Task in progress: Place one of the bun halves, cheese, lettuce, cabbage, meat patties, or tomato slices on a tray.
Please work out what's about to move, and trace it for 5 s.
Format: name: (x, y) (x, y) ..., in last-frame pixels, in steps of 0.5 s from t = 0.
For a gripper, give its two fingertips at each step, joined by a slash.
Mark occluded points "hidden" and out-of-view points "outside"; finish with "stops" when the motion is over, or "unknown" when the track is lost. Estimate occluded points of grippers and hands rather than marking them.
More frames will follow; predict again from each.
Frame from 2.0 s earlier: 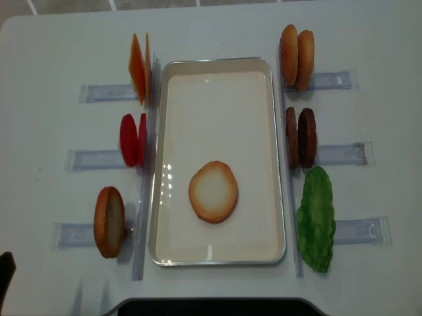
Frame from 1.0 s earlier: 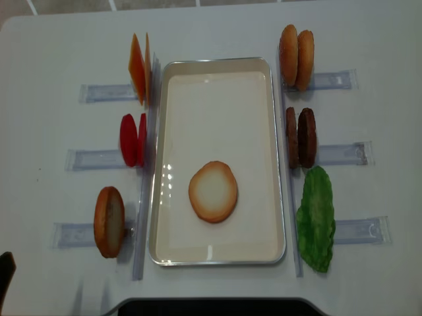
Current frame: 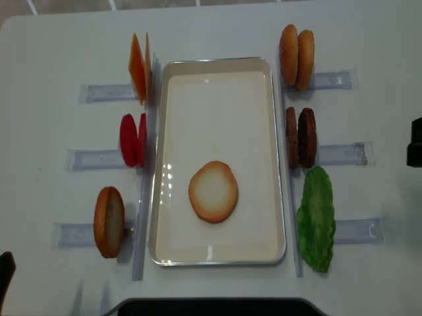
round green lettuce leaf: (318, 215) (318, 215) (318, 215) (318, 215) (318, 215) (317, 215) (316, 215) (318, 211) (317, 194) (289, 184) (223, 182)
right black gripper: outside (332, 205)/(356, 208) (296, 200)/(320, 204) (297, 182)/(319, 187) (295, 194)/(318, 199) (293, 200)/(314, 205) (294, 200)/(308, 204) (297, 194)/(304, 196) (294, 176)/(302, 179) (274, 165)/(281, 169) (227, 170)/(232, 176)

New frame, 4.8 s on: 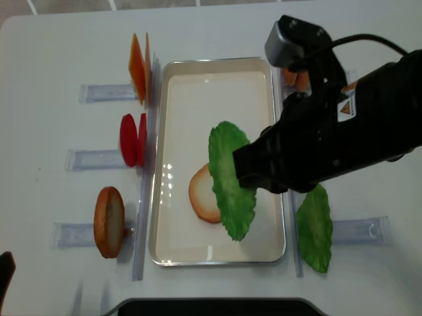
round green lettuce leaf: (232, 180) (204, 185) (194, 188) (198, 191) (202, 193) (205, 185) (208, 182) (208, 182) (206, 188) (206, 191) (208, 192)
right black gripper: (235, 167)/(241, 174) (211, 175)/(215, 182) (202, 180)/(206, 187) (206, 182)/(209, 188) (210, 184)/(212, 190) (212, 177)/(215, 183) (216, 174)/(219, 180) (217, 175)/(220, 181) (216, 182)/(218, 188) (214, 184)/(220, 191) (214, 185)/(222, 192)

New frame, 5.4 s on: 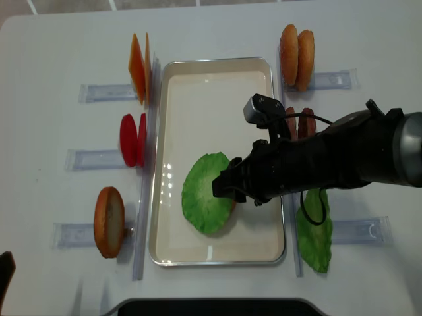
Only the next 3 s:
right black gripper: (213, 186)/(224, 193) (249, 190)/(264, 195) (285, 194)/(304, 197) (363, 184)/(384, 188) outside outside outside

